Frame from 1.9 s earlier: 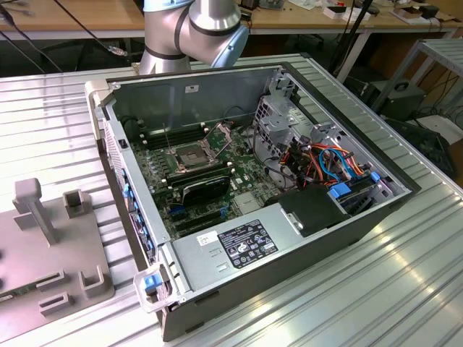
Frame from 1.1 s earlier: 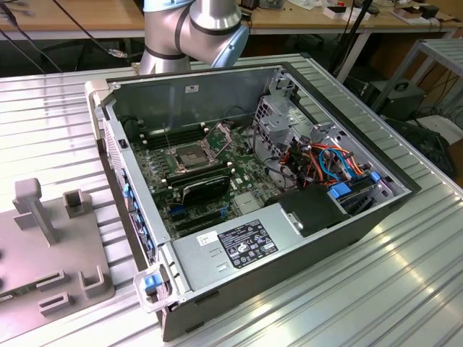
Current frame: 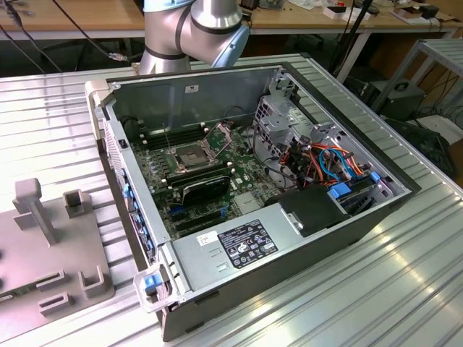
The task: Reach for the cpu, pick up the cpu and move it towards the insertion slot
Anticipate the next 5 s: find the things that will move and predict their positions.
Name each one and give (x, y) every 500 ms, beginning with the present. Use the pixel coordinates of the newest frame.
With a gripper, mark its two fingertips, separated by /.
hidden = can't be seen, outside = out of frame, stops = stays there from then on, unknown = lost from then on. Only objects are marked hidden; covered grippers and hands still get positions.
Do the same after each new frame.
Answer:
square silver CPU chip: hidden hidden hidden hidden hidden (0, 165) (1, 163) (4, 160) (14, 158) (23, 157) (32, 155)
gripper: outside outside outside outside outside (3, 162)/outside (16, 159)/outside (27, 157)/outside (39, 155)/outside (49, 153)/outside (57, 151)/(8, 161)

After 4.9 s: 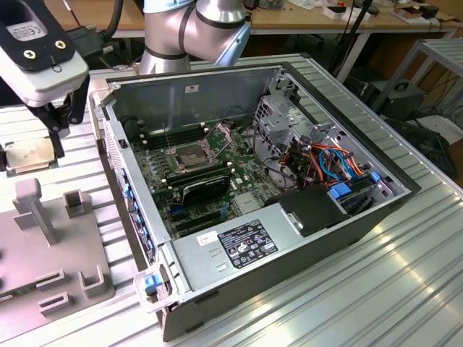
square silver CPU chip: (30, 155) (39, 154) (52, 151) (67, 148) (78, 146) (90, 144) (102, 142) (115, 139) (129, 137) (147, 134) (160, 132)
gripper: (56, 152)/(6, 161) (64, 150)/(16, 159) (74, 148)/(27, 157) (88, 146)/(43, 154) (99, 144)/(55, 152) (109, 142)/(66, 150) (120, 140)/(79, 148) (133, 137)/(94, 145) (145, 135)/(107, 142) (163, 132)/(127, 139) (174, 130)/(140, 136)

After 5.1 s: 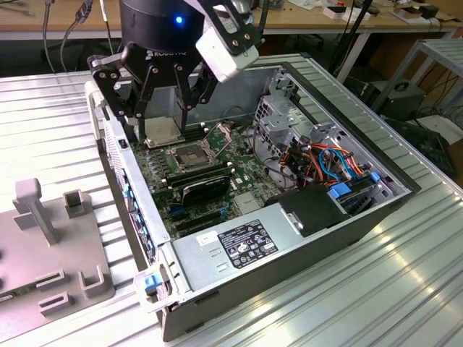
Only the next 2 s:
square silver CPU chip: (162, 132) (177, 128) (189, 125) (199, 122) (209, 119)
gripper: (177, 129)/(143, 136) (189, 127)/(156, 133) (203, 124)/(171, 130) (212, 121)/(182, 127) (220, 118)/(190, 123)

